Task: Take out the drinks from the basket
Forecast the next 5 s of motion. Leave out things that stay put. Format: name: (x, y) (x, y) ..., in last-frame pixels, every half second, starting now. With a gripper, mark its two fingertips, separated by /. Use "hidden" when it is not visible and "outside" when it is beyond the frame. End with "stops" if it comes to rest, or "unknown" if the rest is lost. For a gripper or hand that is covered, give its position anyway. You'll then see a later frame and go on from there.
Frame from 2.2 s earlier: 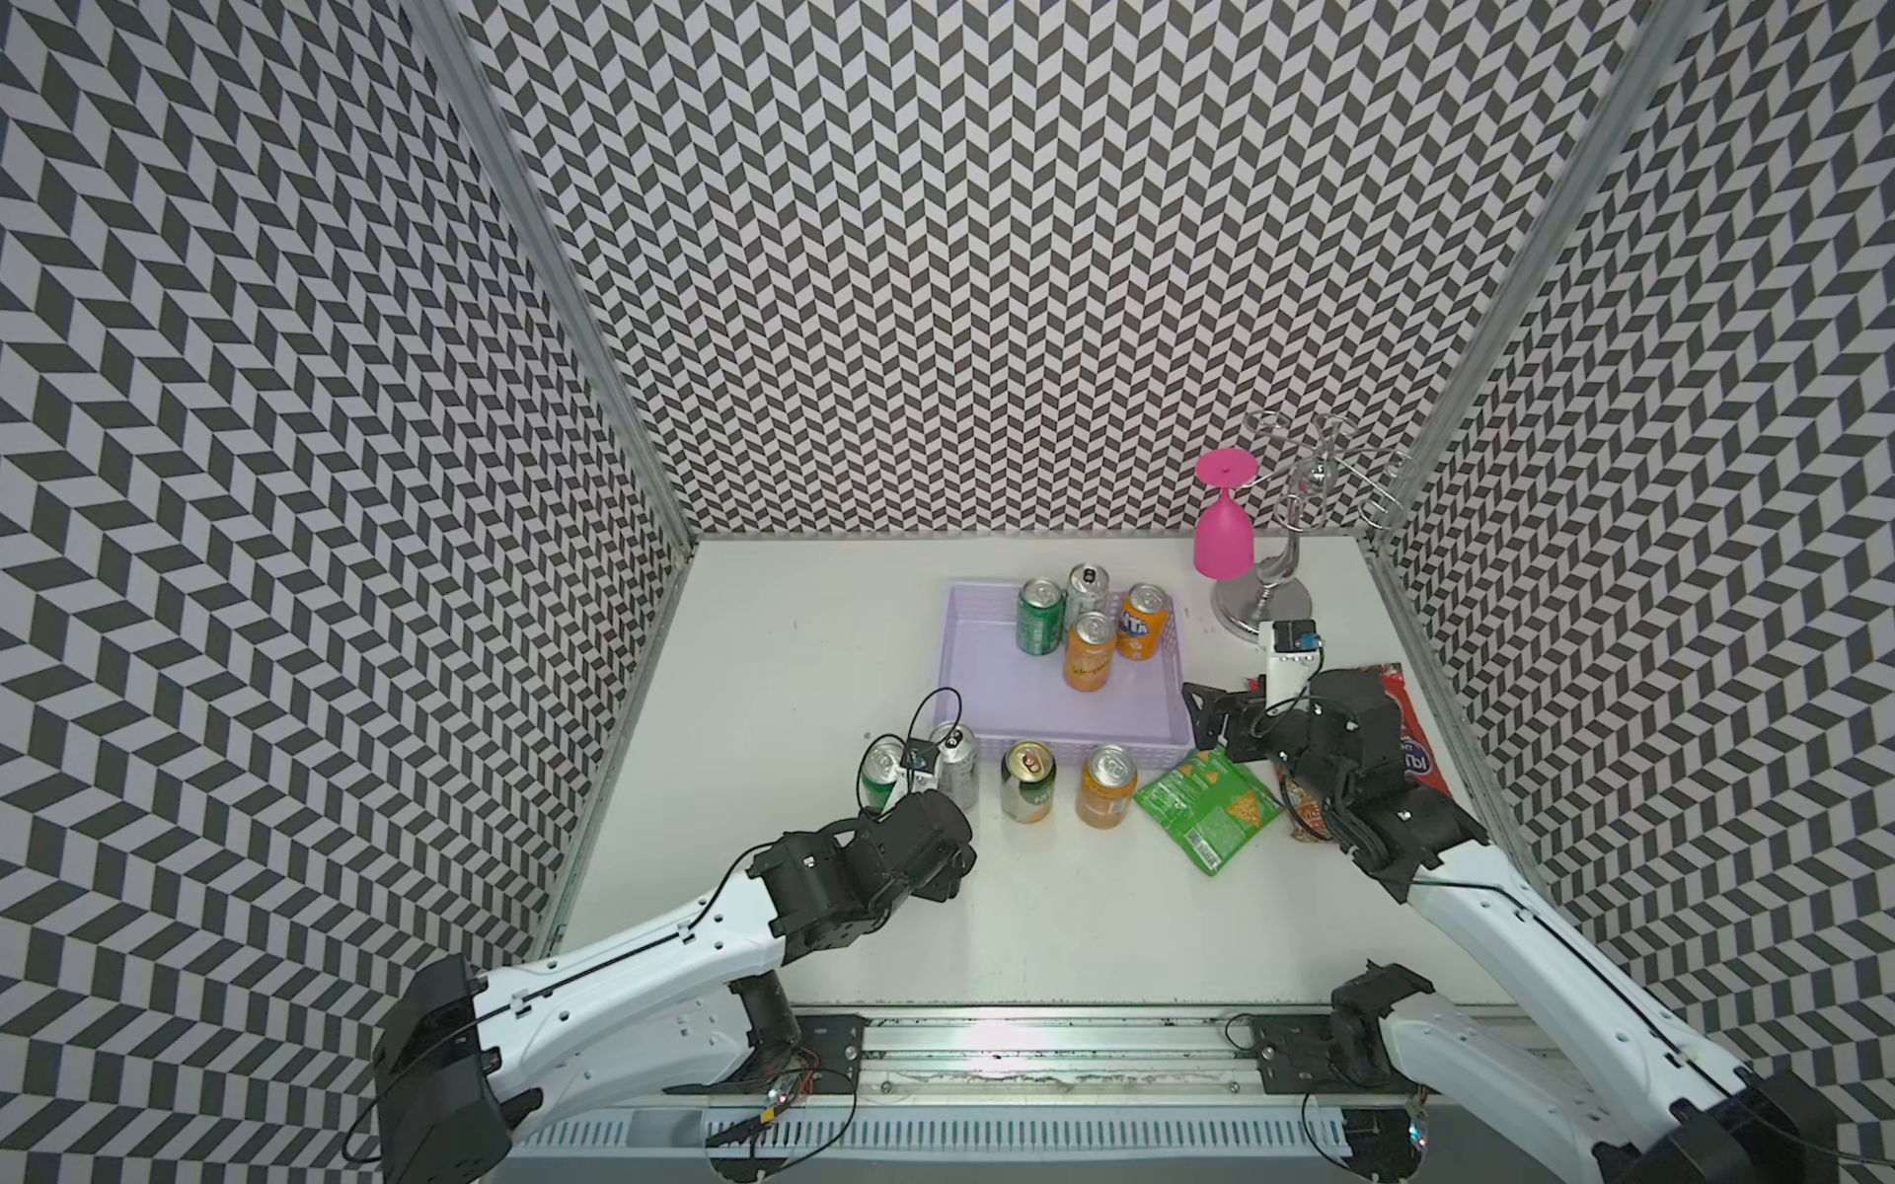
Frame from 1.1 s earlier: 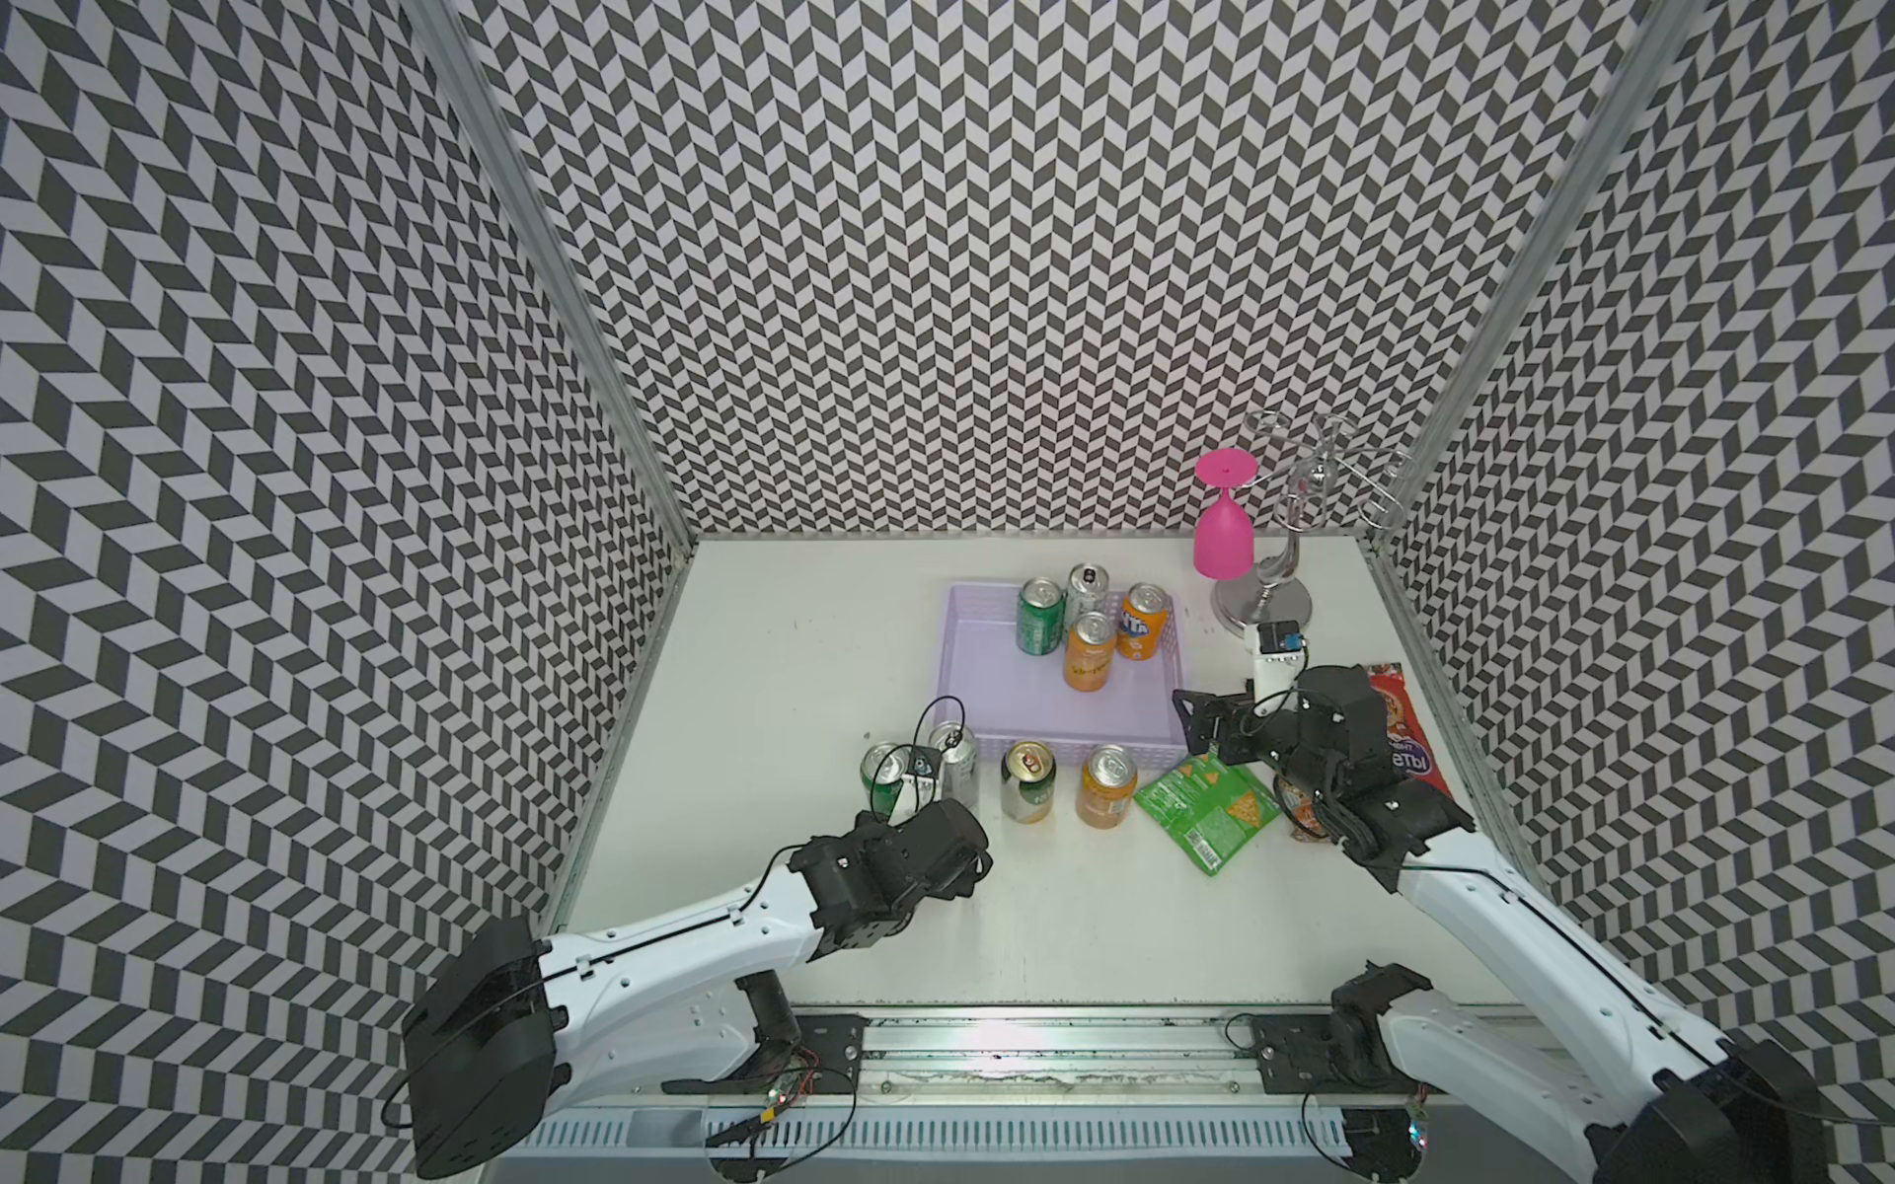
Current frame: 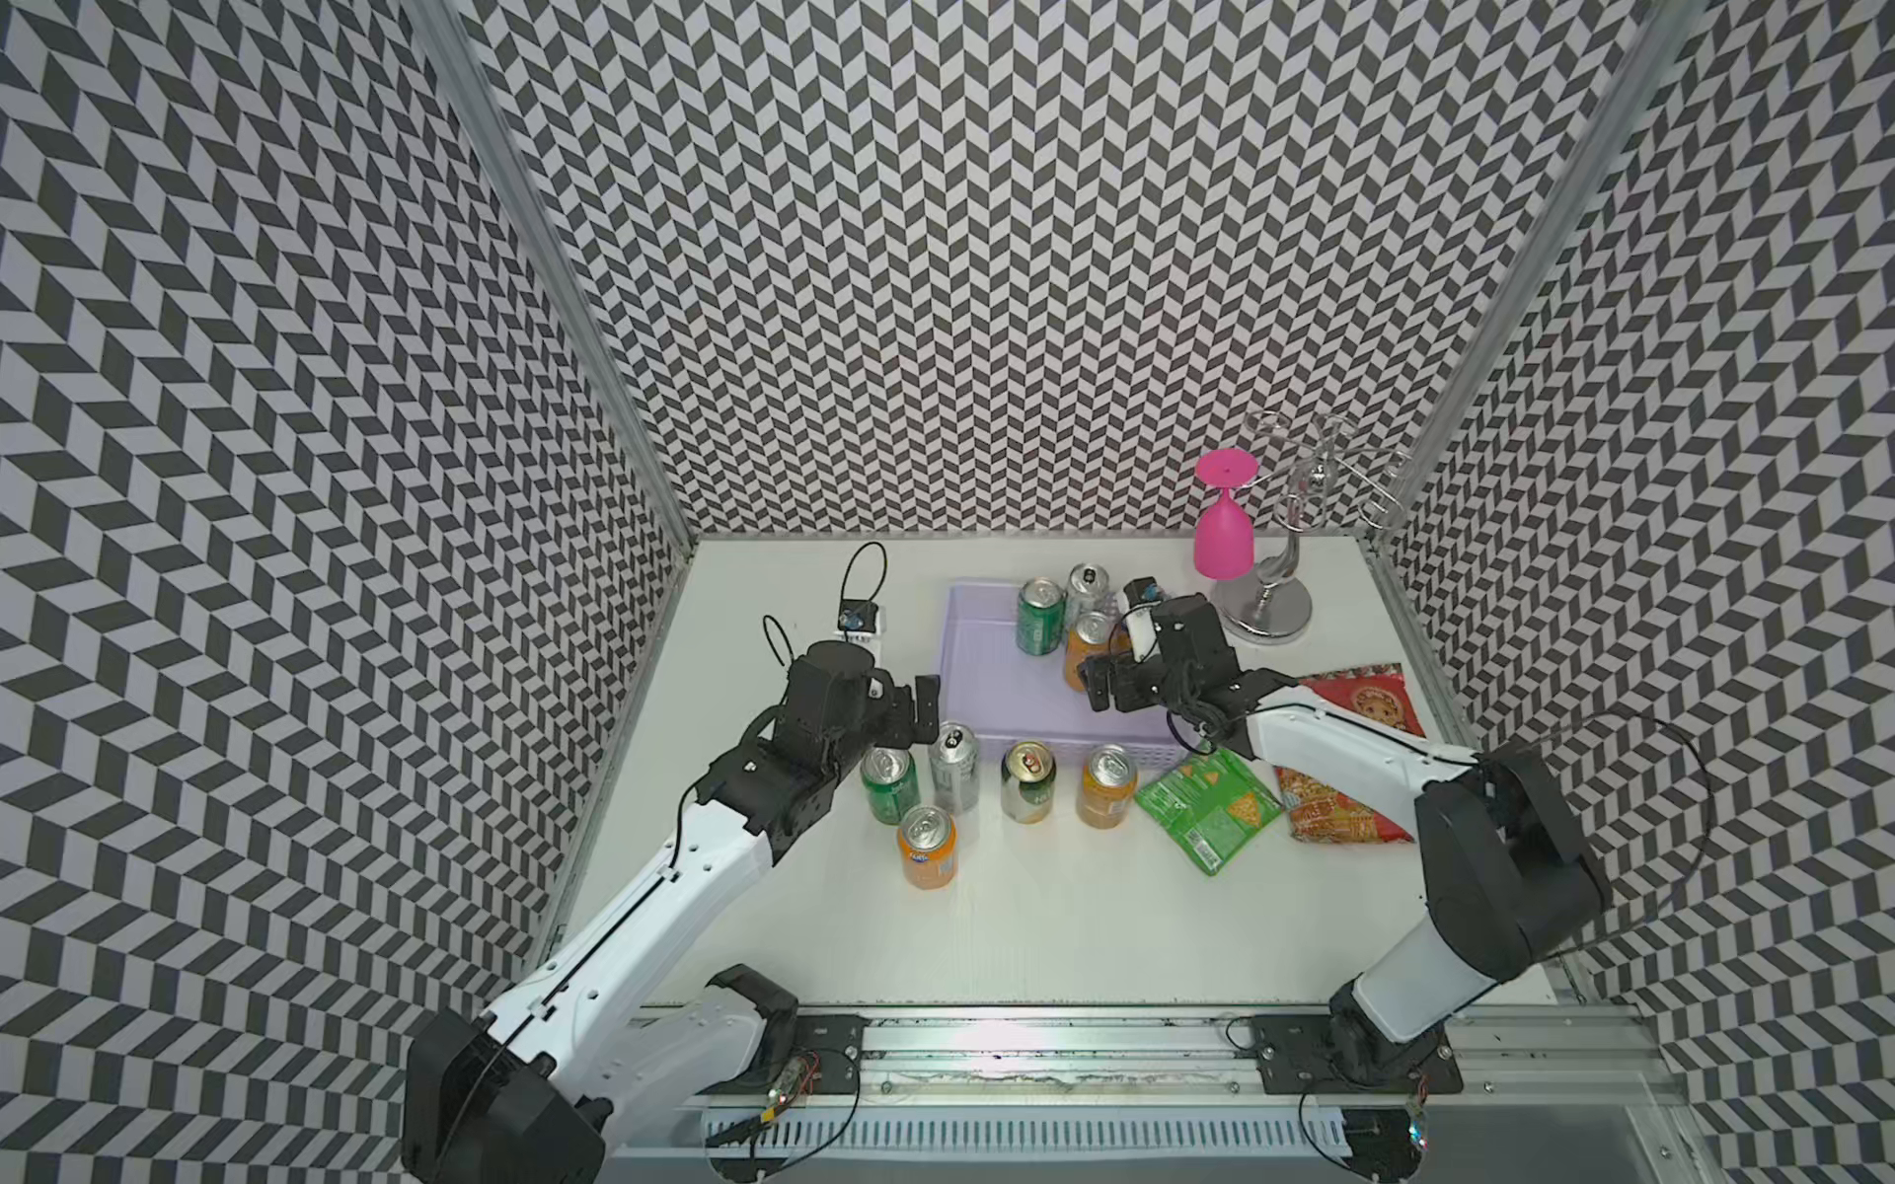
orange soda can: (1087, 651) (1087, 651) (1087, 651) (1093, 657) (1095, 648) (1066, 700) (1037, 779) (1019, 845) (1004, 858) stops
robot's right gripper: (1079, 670)/(1143, 655) (1063, 662)/(1122, 648) (1066, 651)/(1113, 640) (1076, 662)/(1120, 651) (1080, 647)/(1127, 630) (1050, 702)/(1096, 670) (1020, 826)/(1059, 780) (999, 870)/(1034, 824) (985, 877)/(1020, 832) stops

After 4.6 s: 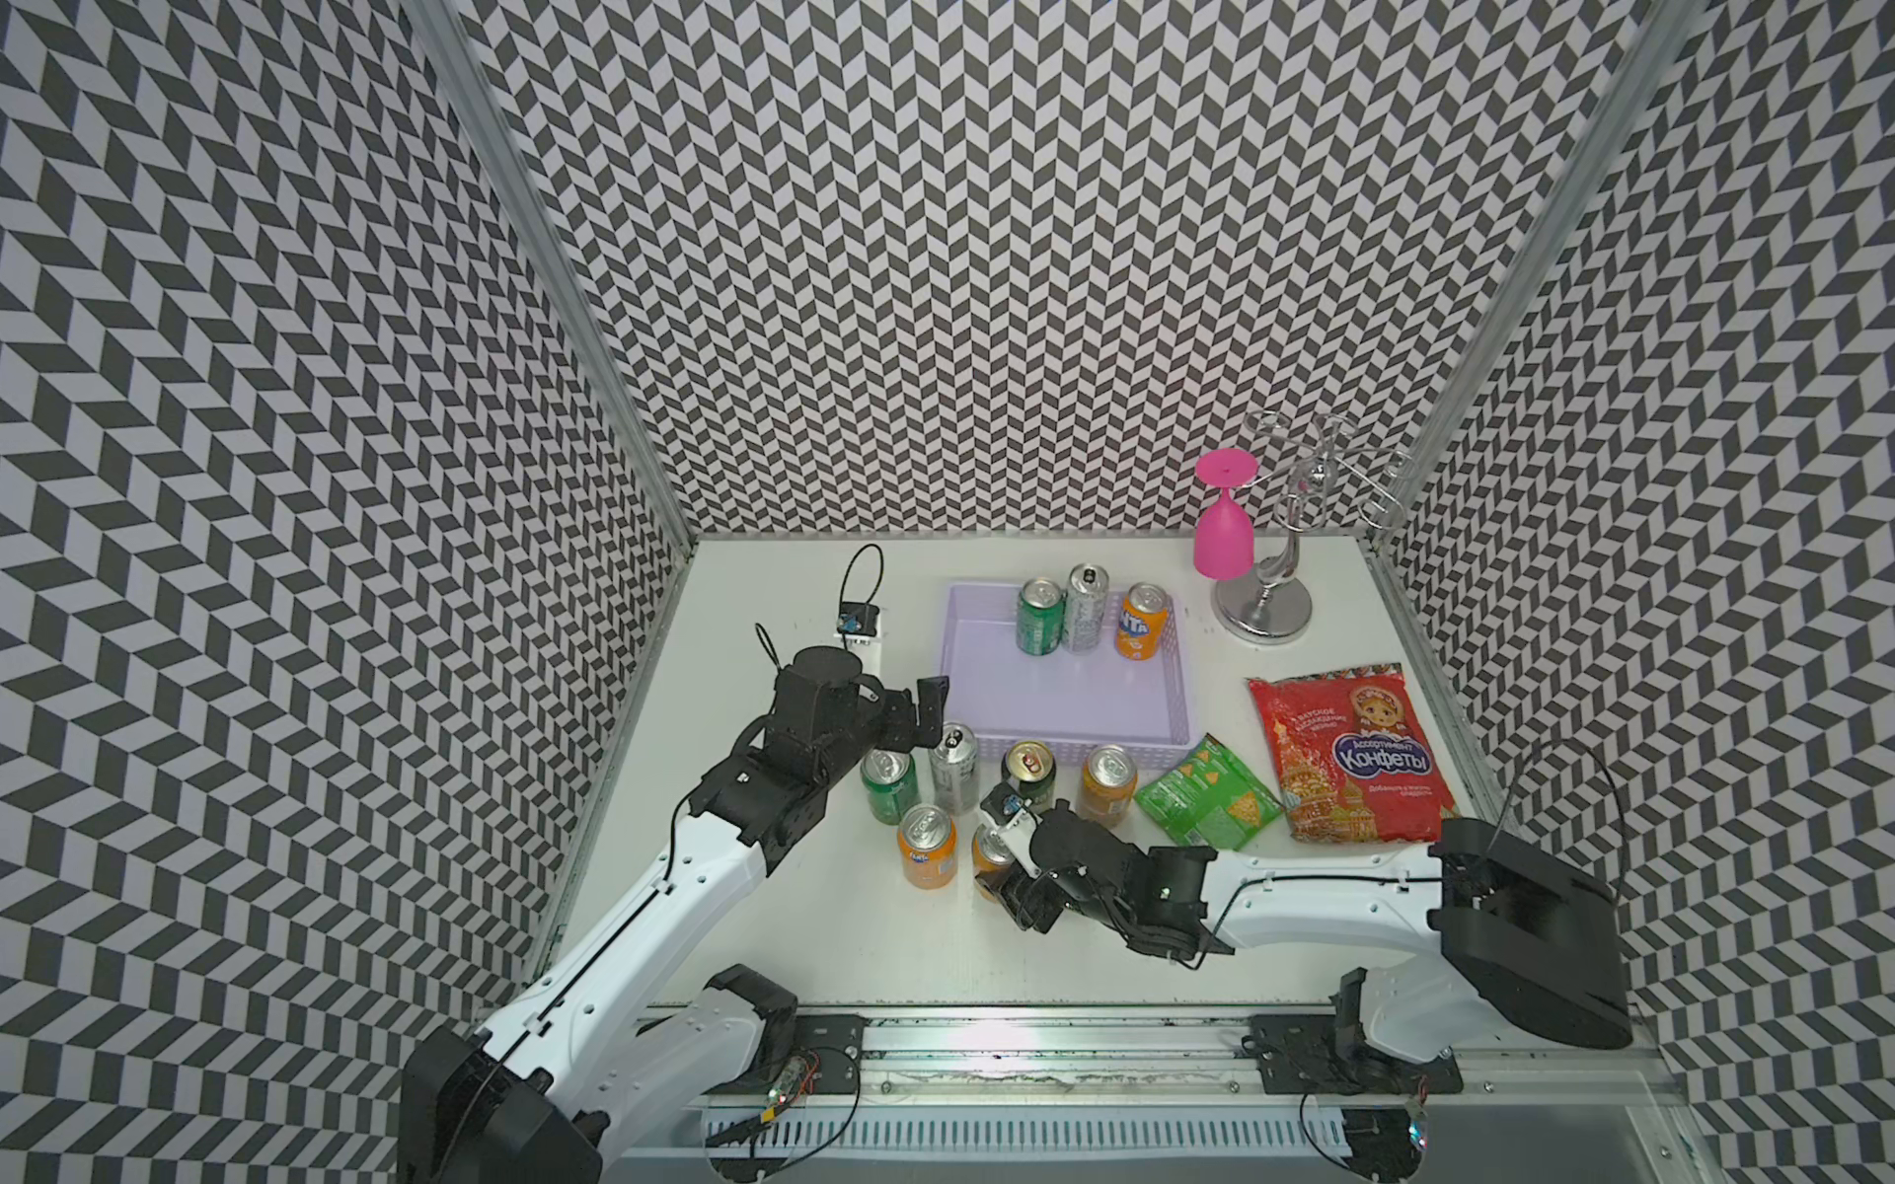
tall silver can: (1087, 607) (1087, 607) (1087, 607) (1087, 607) (1087, 607) (1087, 607) (1087, 607) (1087, 607) (1099, 604) (1088, 653) (1071, 734)
robot's left gripper: (870, 673)/(945, 681) (870, 673)/(945, 681) (872, 673)/(946, 682) (890, 659)/(963, 670) (917, 651)/(986, 665) stops
robot's right gripper: (980, 878)/(1015, 834) (974, 877)/(1018, 824) (977, 817)/(1038, 755) (1089, 675)/(1162, 644) (1099, 603)/(1168, 586) (1060, 574)/(1119, 559) (1058, 584)/(1102, 573) (1059, 584)/(1096, 575) (1076, 574)/(1114, 564) (1074, 596)/(1116, 577) (1040, 709)/(1079, 675)

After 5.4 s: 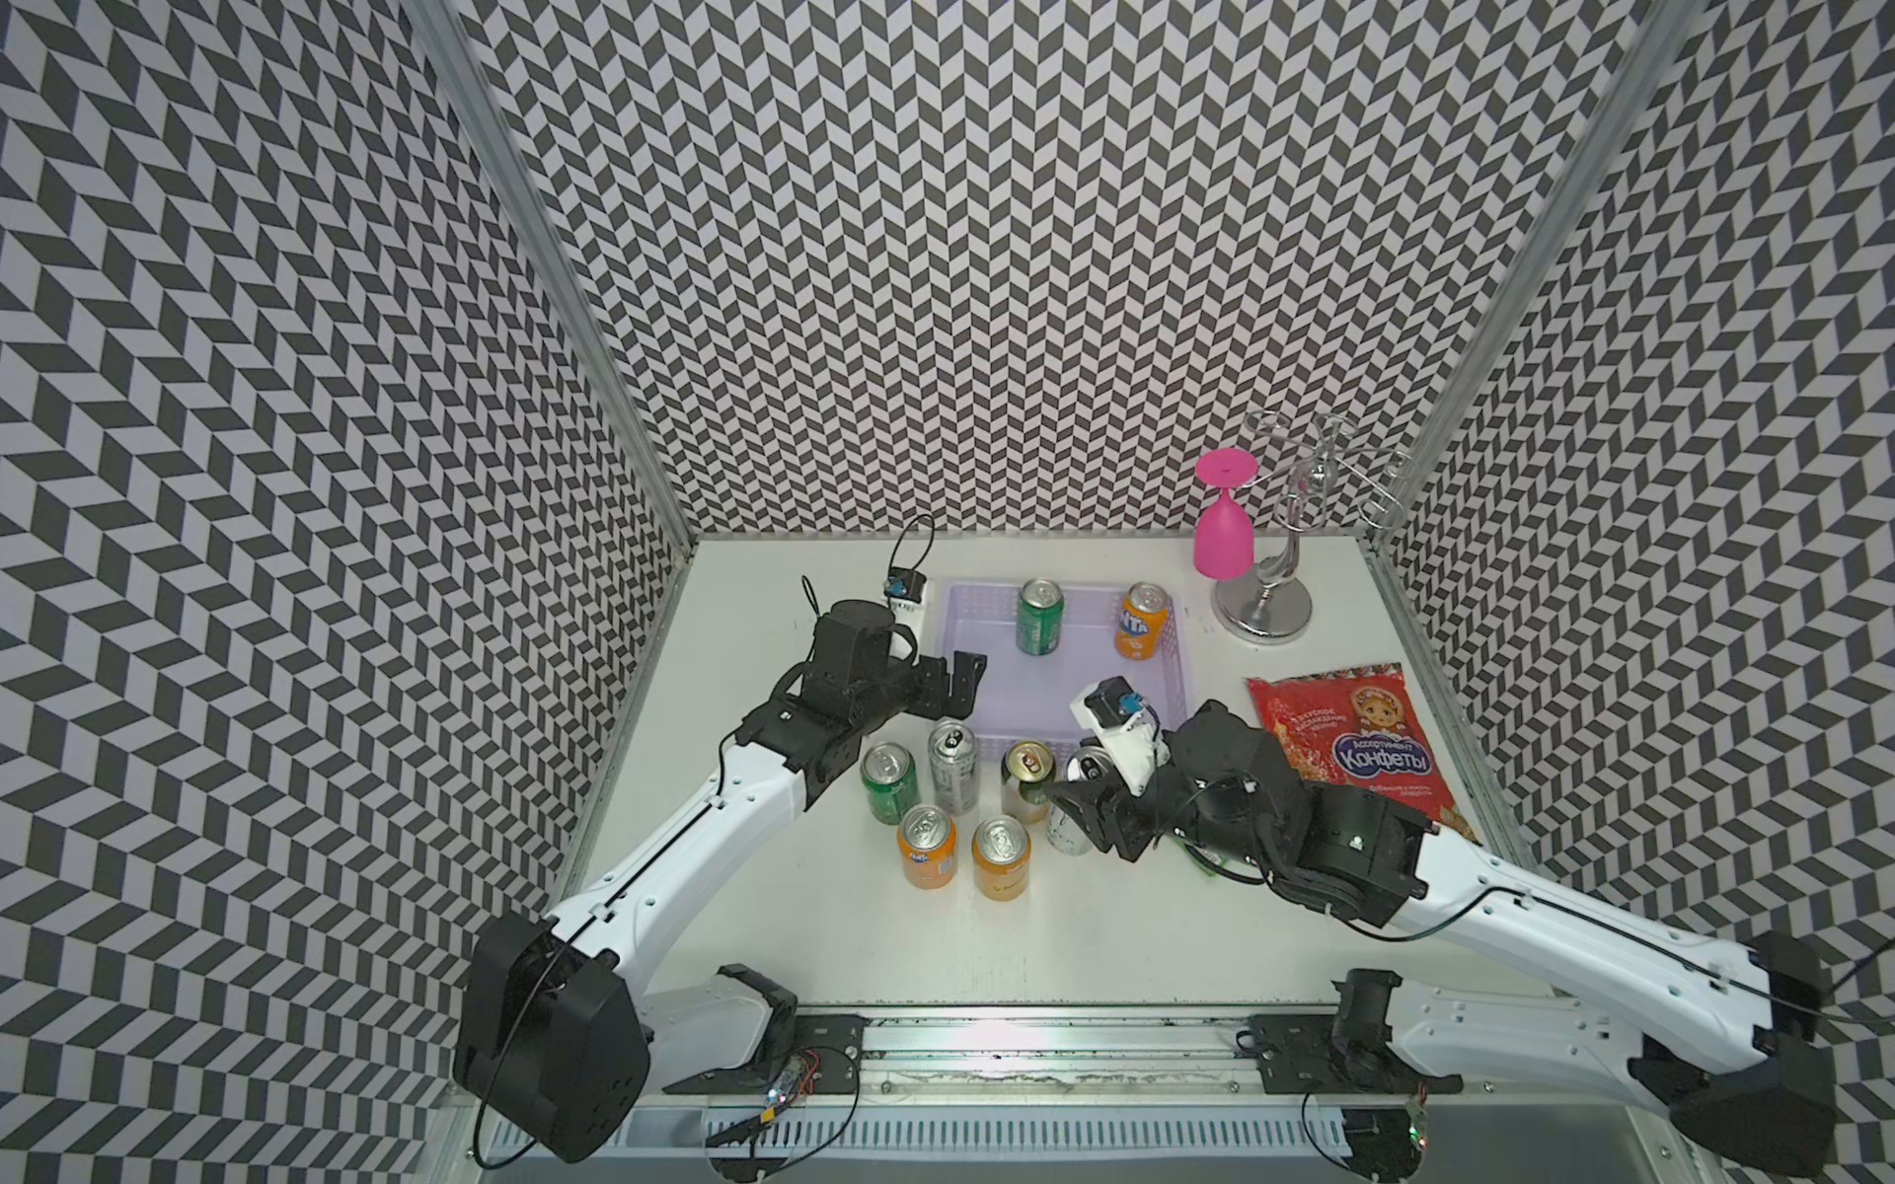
tall silver can: (1078, 805) (1081, 838) stops
robot's left gripper: (916, 646)/(985, 662) (915, 646)/(984, 661) (915, 646)/(984, 661) (915, 646)/(984, 661) (915, 646)/(984, 661) (915, 646)/(985, 661) (937, 613)/(1006, 629) (1004, 584)/(1067, 604) (1016, 582)/(1076, 601) (1015, 591)/(1069, 608) (1025, 594)/(1066, 609)
robot's right gripper: (1048, 786)/(1083, 747) (1050, 823)/(1085, 787) (1042, 832)/(1076, 797) (1040, 835)/(1074, 801) (1031, 830)/(1072, 789) (1033, 790)/(1093, 736) (1132, 684)/(1206, 662) (1178, 679)/(1252, 671) stops

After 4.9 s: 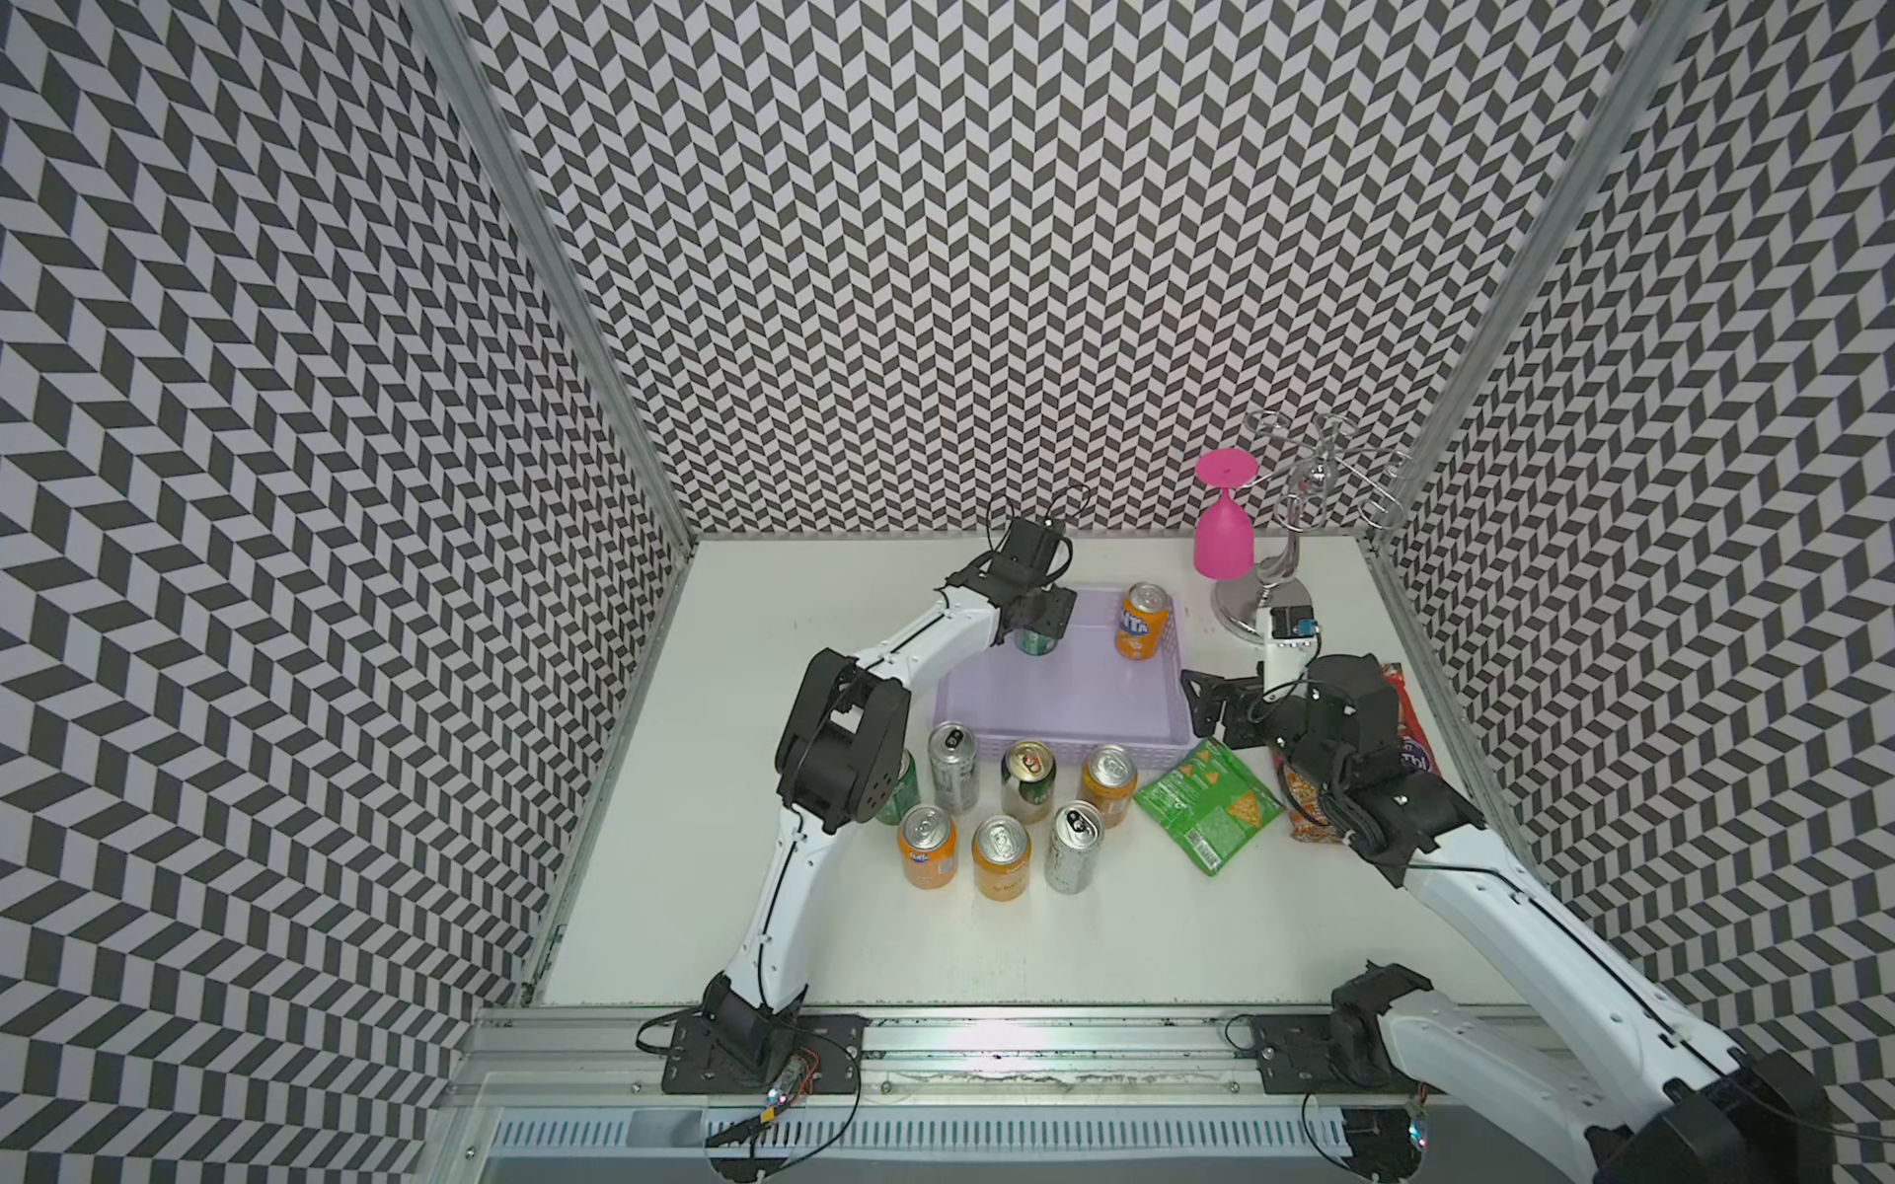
green soda can: (1039, 616) (1037, 627) (1034, 622) (1015, 678) (983, 749) hidden (956, 885) hidden hidden hidden (951, 926)
robot's left gripper: (1024, 594)/(1065, 608) (1024, 603)/(1066, 619) (1014, 588)/(1064, 607) (999, 634)/(1055, 658) (950, 728)/(1010, 750) (936, 814)/(994, 833) (924, 834)/(983, 851) (920, 880)/(977, 898) (926, 896)/(981, 915) (924, 884)/(997, 908) (920, 810)/(1005, 831)

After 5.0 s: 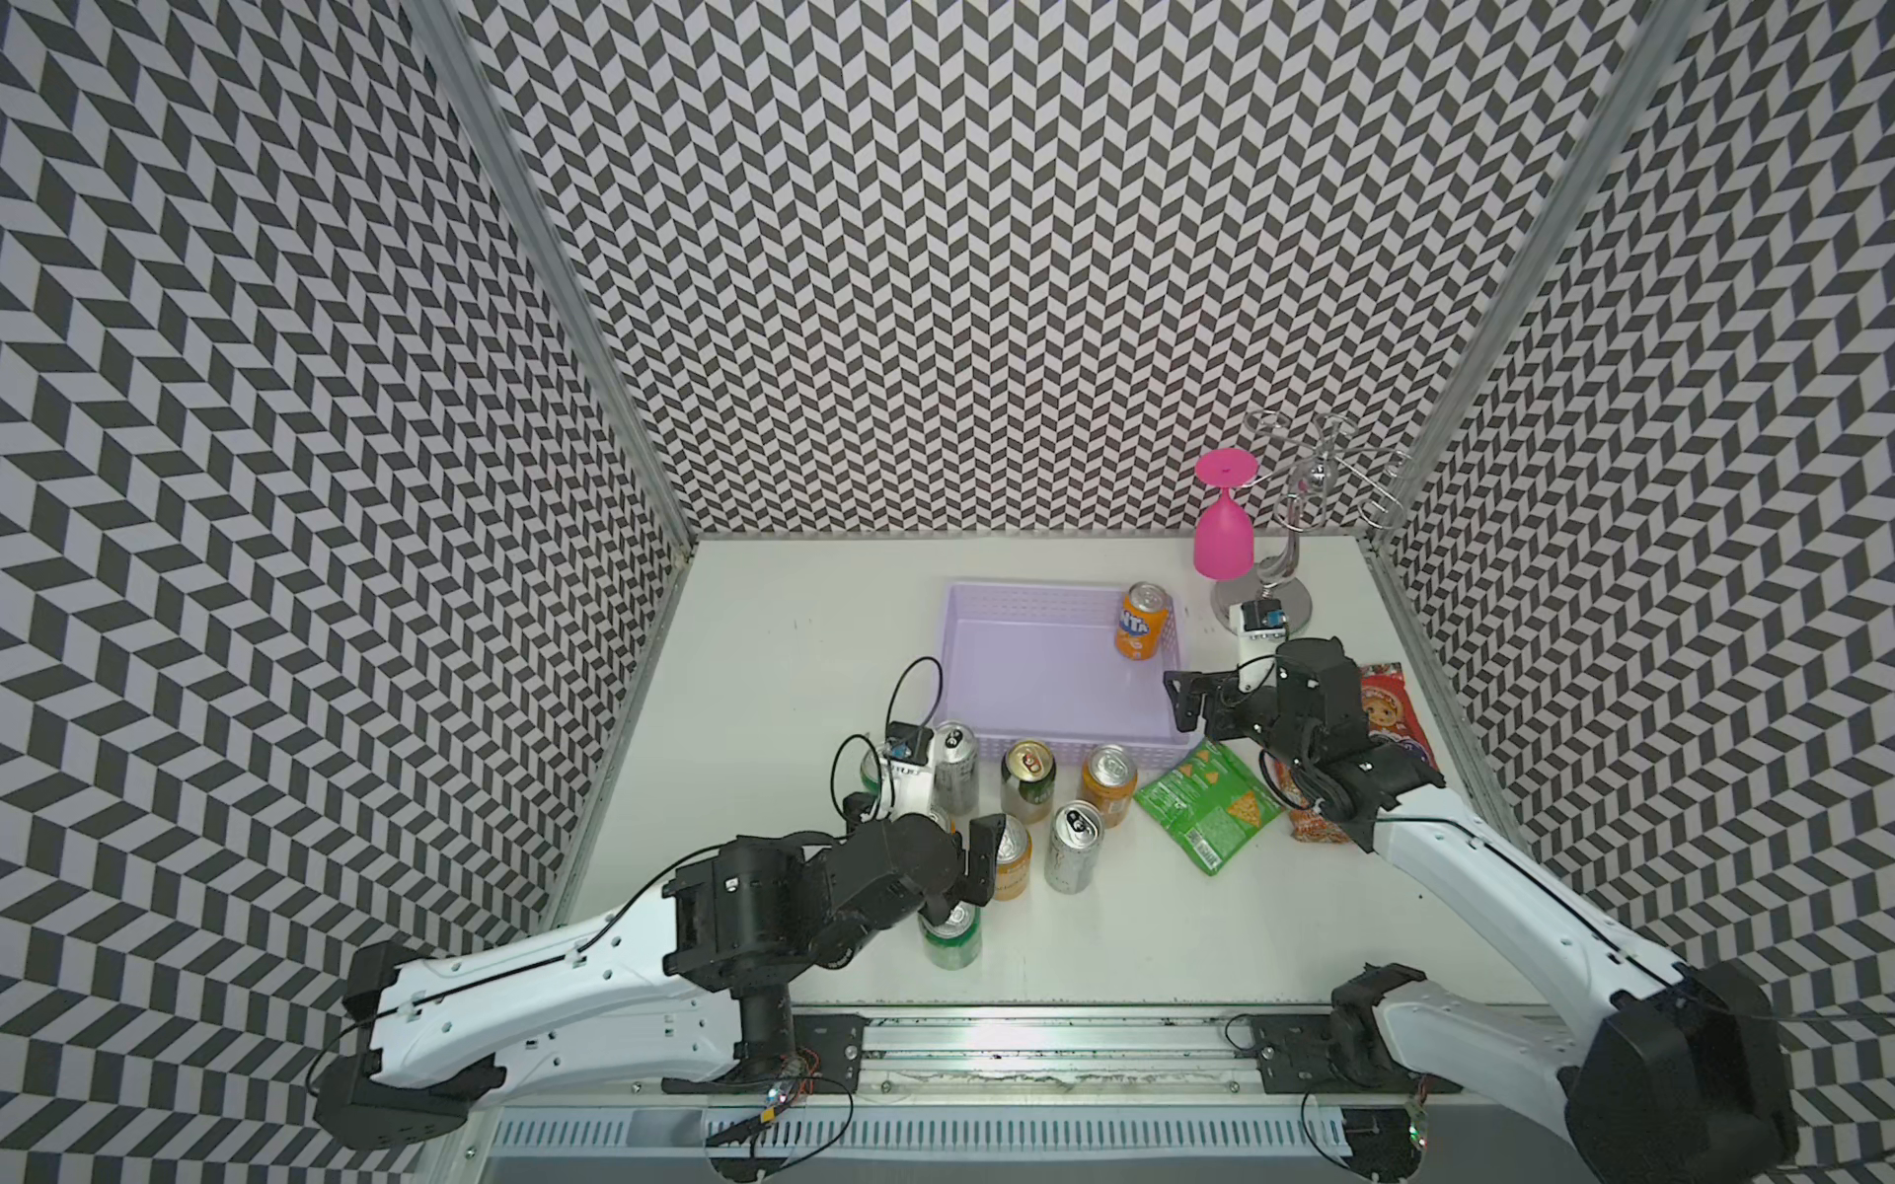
orange Fanta can: (1140, 622) (1140, 622) (1140, 622) (1140, 622) (1137, 627) (1131, 643) (1099, 691) (1066, 790) (1045, 909) (1048, 926) (1048, 935)
robot's left gripper: (915, 801)/(1001, 822) (876, 699)/(961, 713) (868, 662)/(948, 677) (868, 662)/(945, 676) (869, 661)/(945, 675) (865, 656)/(942, 669) (863, 658)/(938, 668) stops
robot's right gripper: (1166, 676)/(1236, 669) (1131, 630)/(1199, 624) (1117, 613)/(1183, 609) (1113, 610)/(1167, 606) (1117, 612)/(1161, 606) (1116, 615)/(1162, 605) (1087, 663)/(1134, 636) (1050, 805)/(1085, 749) (1033, 933)/(1058, 866) (1032, 955)/(1057, 891) (1028, 960)/(1053, 900)

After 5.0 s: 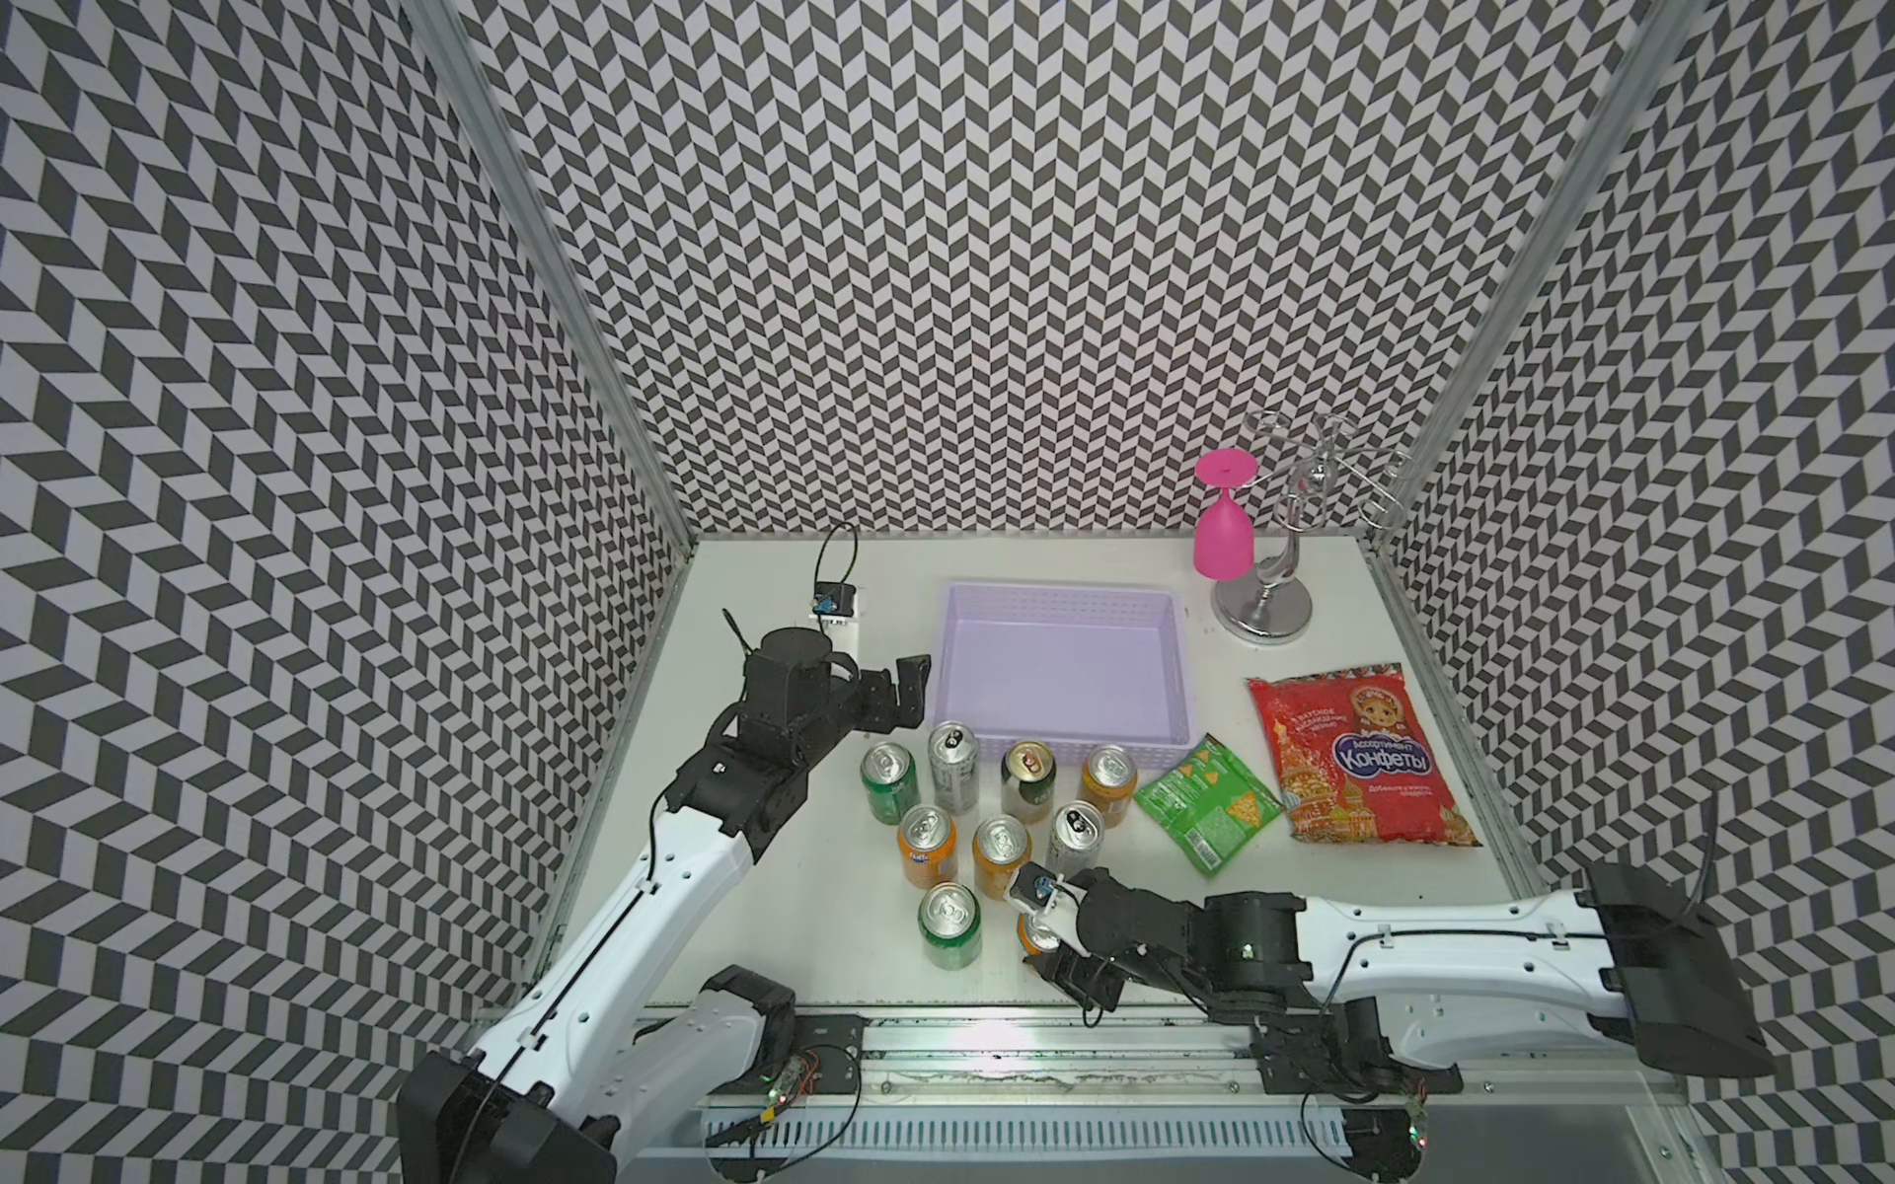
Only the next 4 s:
robot's left gripper: (853, 653)/(929, 661) (853, 653)/(928, 660) (852, 651)/(928, 658) (818, 631)/(897, 628) (750, 632)/(832, 612) (703, 693)/(785, 664) (703, 706)/(781, 681) (755, 696)/(829, 691) (772, 680)/(843, 681)
robot's right gripper: (1028, 960)/(1053, 900) (1024, 962)/(1050, 899) (1005, 950)/(1042, 869) (1024, 786)/(1085, 721) (1183, 641)/(1267, 627) (1275, 653)/(1356, 669) (1259, 678)/(1335, 687) stops

